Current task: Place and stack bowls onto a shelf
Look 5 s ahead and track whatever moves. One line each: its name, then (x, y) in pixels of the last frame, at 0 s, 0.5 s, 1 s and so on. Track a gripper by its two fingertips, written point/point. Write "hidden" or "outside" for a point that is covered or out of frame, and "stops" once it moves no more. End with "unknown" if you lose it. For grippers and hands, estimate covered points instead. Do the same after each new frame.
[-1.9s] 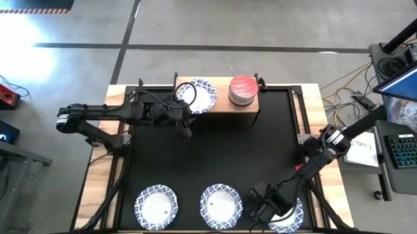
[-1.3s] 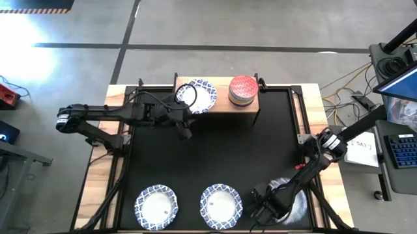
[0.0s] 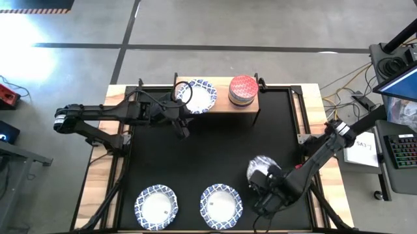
blue and white patterned bowl: (265, 175) (236, 127) (220, 107) (204, 86) (200, 88) (200, 88) (199, 88) (199, 93) stops
left gripper: (194, 118)/(190, 110) (184, 115)/(181, 106) (179, 114)/(176, 105) (174, 114)/(171, 105) (168, 112)/(166, 103) (168, 112)/(166, 103) (168, 112)/(166, 103) (168, 112)/(166, 103) (168, 112)/(166, 104) stops
right gripper: (254, 179)/(257, 178) (232, 144)/(233, 142) (217, 125)/(218, 123) (203, 107)/(203, 104) (195, 109)/(196, 106) (196, 107)/(196, 104) (196, 105)/(197, 102) (195, 108)/(196, 103) (198, 107)/(199, 99) (205, 119)/(205, 109) (214, 150)/(213, 140)

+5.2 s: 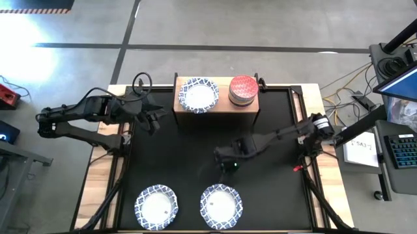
blue and white patterned bowl: (221, 207) (221, 207) (221, 207) (221, 208) (221, 209) (219, 209) (213, 196) (199, 153) (193, 132) (192, 132) (191, 138)
left gripper: (167, 114)/(164, 107) (167, 115)/(165, 108) (169, 118)/(165, 110) (169, 117)/(166, 109) (169, 117)/(166, 109) (169, 117)/(166, 109) (171, 121)/(168, 113) (174, 129)/(171, 120) (177, 131)/(175, 123) (176, 129)/(178, 125) (178, 129)/(179, 127)
right gripper: (218, 166)/(216, 155) (222, 182)/(216, 173) (223, 189)/(219, 181) (224, 192)/(220, 184) (224, 191)/(221, 187) (222, 191)/(221, 188) (217, 179)/(216, 176) (212, 142)/(211, 139) (208, 124)/(208, 121) (207, 124)/(207, 120) (207, 127)/(207, 118)

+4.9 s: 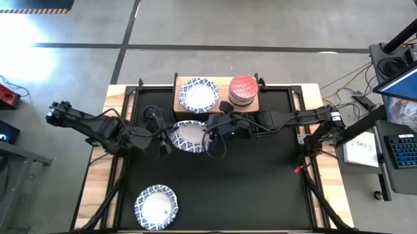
blue and white patterned bowl: (192, 136) (191, 142) (191, 127) (193, 106) (197, 91) (198, 89) (198, 92) stops
left gripper: (178, 129)/(179, 127) (177, 131)/(179, 130) (176, 117)/(177, 115) (177, 98)/(179, 96) (182, 84)/(183, 82) (185, 82)/(186, 80) (184, 84)/(185, 78) (178, 97)/(181, 89) (170, 136)/(170, 128) (151, 178)/(155, 170) (141, 200)/(147, 193)
right gripper: (205, 129)/(205, 121) (214, 119)/(215, 108) (220, 113)/(223, 101) (223, 113)/(227, 101) (227, 115)/(229, 103) (227, 116)/(230, 105) (227, 117)/(230, 106) (228, 118)/(230, 107) (229, 120)/(231, 109) stops

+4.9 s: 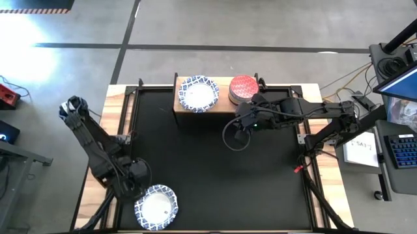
blue and white patterned bowl: (156, 207) (156, 207) (156, 207) (155, 206) (166, 188) (184, 150) (197, 126) (201, 123) (204, 122) (205, 124) (204, 120)
left gripper: (141, 200)/(147, 192) (141, 204)/(148, 198) (142, 204)/(147, 200) (142, 202)/(145, 200) (154, 181)/(156, 179) (173, 141)/(175, 139) (186, 118)/(187, 116) (191, 115)/(192, 113) (193, 114)/(194, 112) (196, 119)/(193, 113) (195, 124)/(190, 113)
right gripper: (230, 120)/(232, 110) (230, 120)/(232, 110) (230, 120)/(232, 110) (230, 120)/(232, 110) (230, 120)/(232, 110) (229, 121)/(231, 110) (221, 123)/(222, 112) (218, 122)/(220, 112) (218, 121)/(220, 114) (220, 118)/(220, 115) (219, 112)/(220, 109)

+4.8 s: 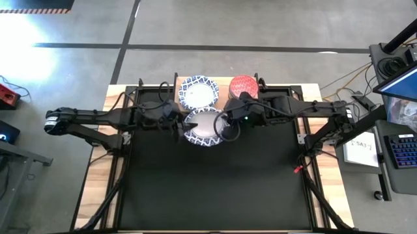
blue and white patterned bowl: (205, 127) (203, 111) (201, 95) (199, 86) (199, 87) stops
left gripper: (198, 125)/(192, 113) (192, 123)/(187, 112) (185, 121)/(182, 111) (180, 120)/(178, 111) stops
right gripper: (220, 117)/(220, 114) (218, 104)/(219, 102) (217, 92)/(217, 89) (215, 83)/(215, 80) (214, 84)/(214, 82) (213, 87)/(213, 85) (212, 89)/(212, 86) (213, 87)/(213, 84) (213, 85)/(214, 81) (213, 86)/(213, 79) (213, 86)/(213, 76)

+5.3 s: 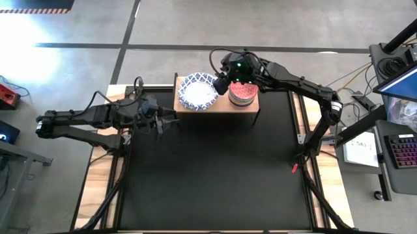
left gripper: (180, 120)/(177, 112) (171, 121)/(167, 111) (166, 123)/(162, 115) (172, 129)/(169, 121) (173, 131)/(170, 124) (174, 133)/(171, 126) (174, 135)/(171, 129) (174, 135)/(171, 128) (170, 131)/(168, 124) (165, 126)/(164, 120) (160, 122)/(159, 116)
right gripper: (214, 85)/(215, 74) (233, 95)/(233, 84) (249, 110)/(250, 101) (250, 125)/(251, 120) (250, 132)/(250, 128) (251, 136)/(251, 133) (251, 136)/(251, 134) (251, 136)/(251, 134) (253, 134)/(253, 131) (256, 132)/(256, 128) (266, 125)/(267, 122)

